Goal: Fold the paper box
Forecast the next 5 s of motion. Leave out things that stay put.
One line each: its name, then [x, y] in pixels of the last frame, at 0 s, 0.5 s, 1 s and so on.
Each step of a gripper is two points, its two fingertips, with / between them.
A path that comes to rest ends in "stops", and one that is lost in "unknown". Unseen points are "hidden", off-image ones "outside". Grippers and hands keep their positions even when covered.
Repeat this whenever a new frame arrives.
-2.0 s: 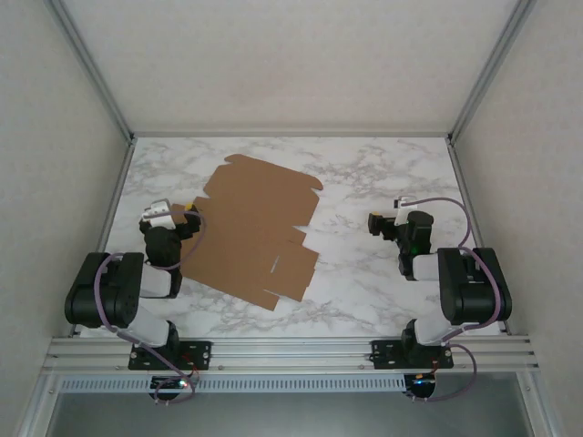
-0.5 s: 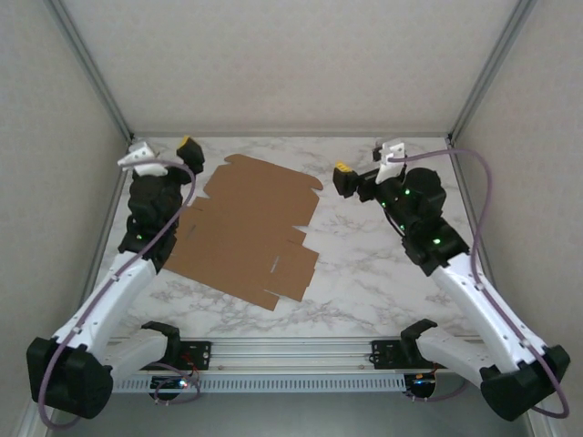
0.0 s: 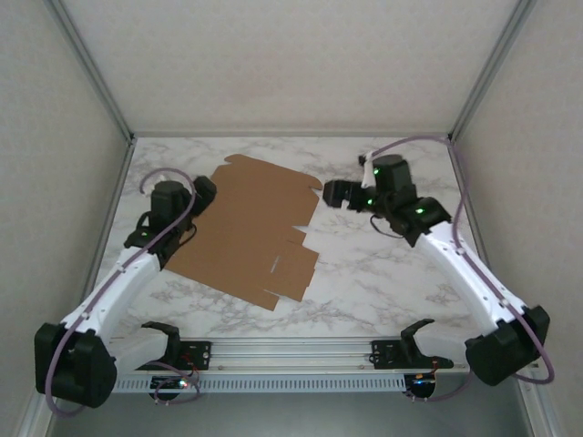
brown cardboard box blank: [242, 231] [242, 231] [256, 220] [285, 221] [280, 222] [275, 223] [268, 225] [258, 227] [255, 225] [261, 218] [268, 212]
robot's left gripper: [184, 206]/[205, 184] [206, 248]/[228, 228] [223, 239]/[247, 222] [251, 242]/[274, 227] [242, 253]/[263, 236] [236, 245]/[257, 227] [223, 234]/[244, 215] [216, 276]/[238, 260] [217, 274]/[238, 256] [202, 257]/[222, 235] [205, 250]/[218, 227]
robot's right gripper: [328, 190]/[358, 192] [301, 227]/[327, 231] [298, 230]/[324, 233] [323, 204]/[351, 210] [322, 210]/[347, 214] [321, 230]/[345, 233] [299, 248]/[319, 253] [293, 249]/[304, 254] [295, 256]/[297, 257] [295, 252]/[296, 252] [302, 229]/[302, 229]

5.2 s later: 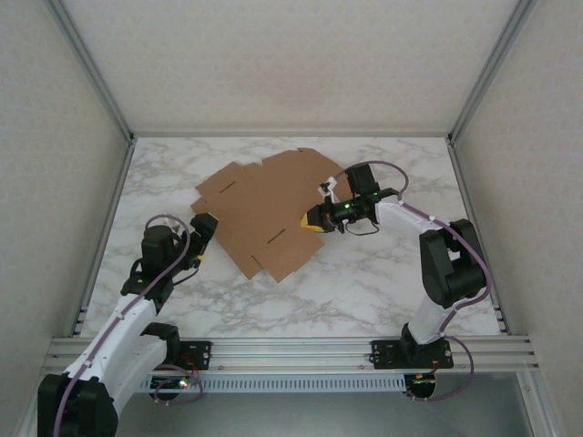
brown cardboard box blank: [271, 209] [271, 208] [271, 207] [267, 202] [257, 191] [219, 156] [196, 151] [206, 170] [221, 185] [232, 200] [225, 210]
robot's left gripper: [205, 243]/[215, 220] [211, 248]/[214, 225] [222, 238]/[222, 220] [218, 222]/[217, 217] [218, 216]/[218, 216] [185, 153]/[185, 153] [173, 118]/[173, 118] [219, 109]/[219, 109] [269, 143]/[269, 143] [278, 175]/[278, 175] [276, 196]/[276, 195]
robot's right gripper: [302, 225]/[303, 225] [303, 222]/[304, 223] [303, 221]/[304, 222] [304, 221]/[304, 221] [302, 214]/[312, 224] [335, 194]/[360, 206] [320, 171]/[345, 181] [276, 202]/[296, 210] [344, 206]/[369, 217] [351, 209]/[376, 217] [349, 205]/[372, 213]

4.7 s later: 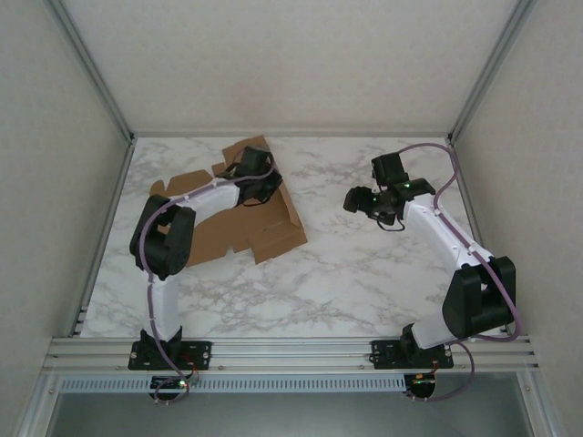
brown cardboard box blank: [230, 206] [222, 212] [238, 212] [271, 208] [271, 213] [280, 197] [286, 186] [281, 189] [278, 192] [272, 197] [271, 200]
robot's left gripper: [278, 182]/[278, 182] [273, 204]/[273, 204] [275, 200]/[275, 200] [314, 176]/[314, 176] [307, 190]/[307, 189] [310, 168]/[311, 167] [304, 143]/[304, 143] [290, 142]/[290, 142] [285, 145]/[285, 144] [266, 155]/[266, 155] [262, 177]/[262, 177]
robot's right gripper: [351, 206]/[374, 214] [349, 204]/[371, 212] [351, 204]/[373, 212] [372, 186]/[396, 195] [358, 186]/[379, 195] [344, 206]/[344, 206] [309, 236]/[309, 236] [287, 232]/[287, 232] [282, 244]/[282, 244] [292, 240]/[292, 240] [294, 241]/[294, 241]

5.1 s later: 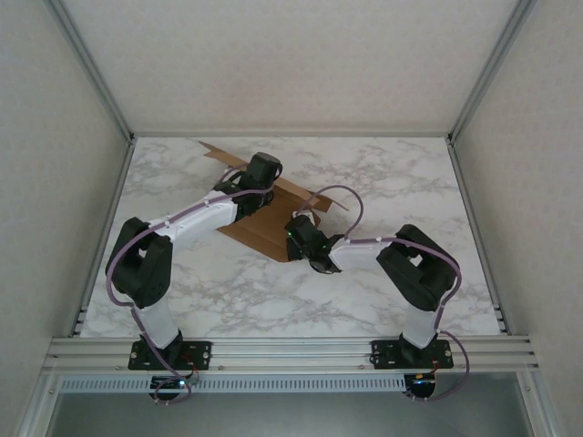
brown cardboard box blank: [271, 201] [271, 200] [271, 198] [273, 197] [271, 205] [264, 219] [260, 224] [257, 217] [263, 210] [266, 216] [265, 219]
robot's left gripper: [262, 178]/[262, 178] [258, 183]/[258, 182] [254, 194]/[254, 194] [256, 200]/[256, 200] [254, 204]/[254, 203] [264, 185]/[265, 185] [260, 200]/[260, 200] [261, 185]/[261, 185] [267, 178]/[267, 178] stops
robot's right gripper: [296, 242]/[296, 242] [303, 235]/[307, 233] [298, 168]/[298, 168] [295, 195]/[295, 195] [291, 198]/[296, 199] [295, 192]/[310, 197] [301, 196]/[316, 201] [326, 191]/[339, 196] [330, 216]/[336, 218] [328, 187]/[347, 196] [318, 182]/[326, 203]

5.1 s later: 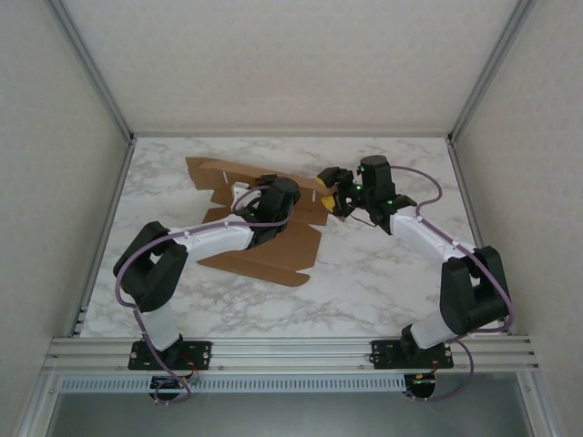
brown cardboard box blank: [265, 219] [264, 217] [264, 216] [263, 216] [265, 216] [269, 217] [273, 217] [275, 219] [276, 236] [274, 234] [274, 227]
robot's left gripper: [268, 177]/[268, 177] [267, 178]/[266, 175] [255, 172]/[255, 160] [247, 170]/[249, 160] [246, 164]/[246, 164] [248, 171]/[248, 171] [251, 173]/[251, 173] [252, 181]/[252, 180] [252, 196]/[252, 196] [249, 198]/[249, 198] [249, 186]/[249, 186]
robot's right gripper: [317, 179]/[323, 198] [320, 184]/[320, 184] [321, 184]/[321, 184] [321, 184]/[321, 184] [321, 185]/[321, 185] [335, 183]/[343, 192] [300, 239]/[300, 239] [300, 254]/[300, 254] [306, 271]/[306, 271] [314, 218]/[328, 220] [321, 191]/[340, 197]

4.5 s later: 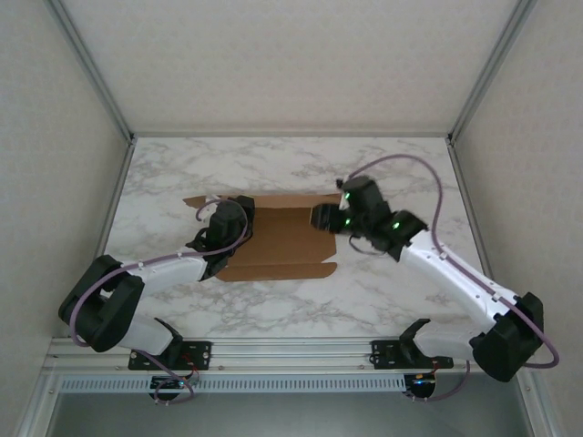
brown cardboard box blank: [274, 234] [274, 227] [273, 219] [273, 219] [273, 219] stops
robot's left gripper: [249, 198]/[249, 198] [249, 186]/[249, 186] [247, 176]/[247, 176] [248, 175]/[248, 175] [249, 175]/[249, 175] [249, 174]/[249, 174] [249, 169]/[250, 169] stops
robot's right gripper: [314, 216]/[329, 218] [321, 191]/[340, 197] [318, 163]/[337, 170] [310, 172]/[327, 180] [295, 176]/[306, 187] [301, 176]/[315, 188] [339, 201]/[339, 201] [340, 203]/[340, 203] [338, 196]/[338, 196] [332, 191]/[332, 191] [336, 200]/[336, 200]

